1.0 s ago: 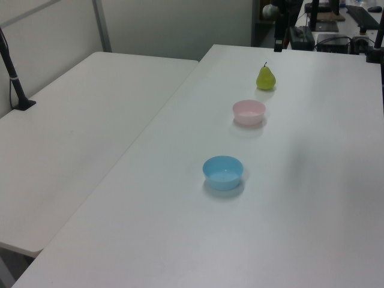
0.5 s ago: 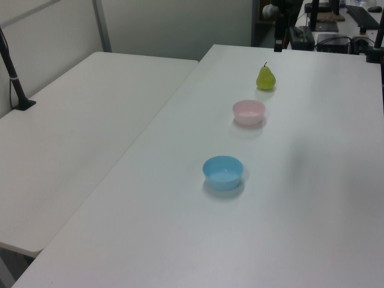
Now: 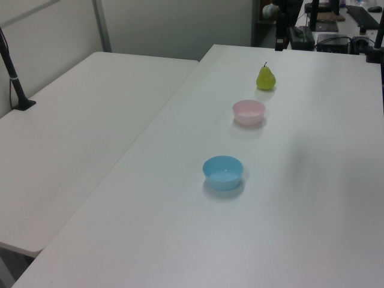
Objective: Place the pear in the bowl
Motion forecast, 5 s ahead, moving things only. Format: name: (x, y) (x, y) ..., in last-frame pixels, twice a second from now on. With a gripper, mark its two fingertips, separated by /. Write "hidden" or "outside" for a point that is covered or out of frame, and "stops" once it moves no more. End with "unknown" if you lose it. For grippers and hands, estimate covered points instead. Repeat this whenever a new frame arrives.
green pear: (266, 79) (266, 79) (266, 79) (266, 79) (266, 79) (265, 81) (265, 78) (263, 60) (266, 42) (260, 47) (249, 81)
gripper: (280, 41)/(278, 51) (282, 35)/(284, 45) (279, 37)/(279, 47) (271, 55)/(269, 67) (266, 69)/(264, 81) (265, 77)/(263, 84) (264, 76)/(263, 83) (262, 57)/(261, 65) (266, 38)/(265, 45) (260, 44)/(259, 51) (248, 77)/(247, 84)

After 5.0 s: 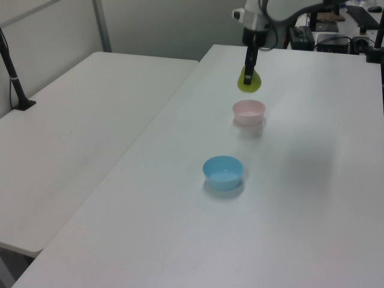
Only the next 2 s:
green pear: (249, 80) (246, 102) (245, 106) stops
gripper: (248, 74)/(247, 82) (245, 97)/(244, 106) (247, 96)/(245, 109) (251, 80)/(249, 93) (270, 47)/(267, 59)

